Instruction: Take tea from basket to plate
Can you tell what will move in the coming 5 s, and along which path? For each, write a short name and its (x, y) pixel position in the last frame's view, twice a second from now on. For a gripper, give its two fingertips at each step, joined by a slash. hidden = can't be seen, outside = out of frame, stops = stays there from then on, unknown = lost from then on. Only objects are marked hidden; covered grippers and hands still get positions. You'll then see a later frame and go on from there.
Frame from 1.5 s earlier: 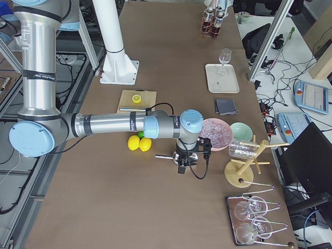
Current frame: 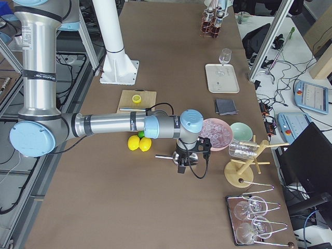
copper wire basket: (210, 24) (210, 24) (210, 24) (210, 24) (208, 23) (208, 18) (206, 14) (198, 19) (190, 23) (185, 29) (185, 39)
tea bottle with white cap: (217, 24) (217, 24) (217, 24) (217, 24) (215, 23) (214, 17) (212, 13) (205, 18) (198, 23) (193, 30) (192, 40)
tea bottle with white cap: (207, 21) (207, 21) (207, 21) (207, 21) (205, 19) (203, 14) (201, 9) (193, 13) (186, 16) (182, 23) (179, 34)
tea bottle with white cap: (216, 18) (216, 18) (216, 18) (216, 18) (213, 17) (212, 11) (210, 7) (204, 11) (198, 14) (193, 19) (191, 29)
robot's left gripper: outside outside outside outside outside outside outside outside outside outside (190, 8)/(187, 8)
robot's right gripper: (181, 154)/(180, 171) (181, 153)/(180, 170) (181, 153)/(180, 170) (181, 154)/(180, 170) (182, 153)/(181, 170) (182, 154)/(181, 171) (182, 155)/(182, 171) (183, 155)/(182, 172) (183, 155)/(183, 171) (193, 137)/(195, 152) (204, 97)/(211, 108)

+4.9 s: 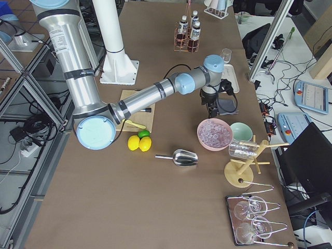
copper wire basket: (187, 37) (178, 46) (178, 51) (179, 54) (175, 58) (173, 60) (173, 62) stops
tea bottle with white cap: (194, 38) (185, 47) (185, 52) (186, 55) (181, 59) (179, 62) stops
tea bottle with white cap: (182, 32) (173, 40) (174, 46) (175, 52) (170, 56) (167, 59) (167, 60) stops
tea bottle with white cap: (193, 26) (185, 35) (186, 41) (187, 46) (181, 50) (178, 53) (177, 54) stops
robot's left gripper: (191, 5)/(188, 5) (186, 15)/(183, 15) (183, 23)/(180, 23) (184, 28)/(181, 28) (181, 34)/(178, 35) stops
robot's right gripper: (203, 106)/(210, 119) (201, 81)/(209, 92) (194, 80)/(204, 89) (192, 66)/(203, 74) (189, 57)/(200, 64) (188, 57)/(198, 64) (183, 53)/(193, 60) (179, 49)/(189, 57) (178, 49)/(186, 56) (181, 51)/(188, 56) (184, 53)/(187, 55)

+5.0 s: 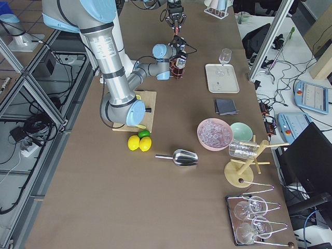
copper wire basket: (174, 64) (174, 64) (175, 63) (178, 60) (182, 55) (190, 44) (197, 32) (203, 25) (208, 22) (212, 18) (212, 19)
tea bottle with white cap: (180, 64) (182, 57) (190, 54) (205, 56) (218, 59) (221, 65) (223, 70) (225, 74) (226, 75) stops
tea bottle with white cap: (168, 62) (168, 62) (169, 61) (173, 56) (178, 50) (186, 38) (193, 26) (199, 19) (203, 16) (208, 14) (208, 14)
tea bottle with white cap: (177, 56) (177, 56) (178, 55) (183, 53) (187, 48) (195, 35) (202, 23) (208, 16) (212, 13) (217, 11) (217, 12)
robot's left gripper: (179, 34)/(176, 35) (180, 34)/(177, 34) (180, 34)/(177, 34) (181, 32)/(178, 32) (187, 25)/(184, 26) (195, 14)/(192, 15) outside outside outside outside outside
robot's right gripper: (184, 53)/(187, 55) (187, 42)/(191, 45) (194, 31)/(198, 33) (208, 32)/(212, 35) (226, 44)/(230, 46) (231, 49)/(235, 51) (228, 58)/(231, 60) (230, 61)/(234, 64) (231, 62)/(234, 65) (231, 61)/(235, 64) (228, 58)/(236, 64)

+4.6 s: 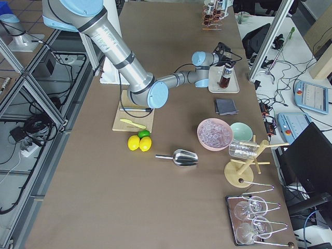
robot's right gripper: (231, 61)/(235, 63) (228, 58)/(236, 64) (229, 55)/(238, 62) (233, 44)/(242, 52) (225, 58)/(232, 67) (211, 89)/(215, 100) (201, 139)/(204, 154) (197, 156)/(197, 173) (192, 153)/(191, 170) (189, 156)/(187, 173) (189, 156)/(186, 174)

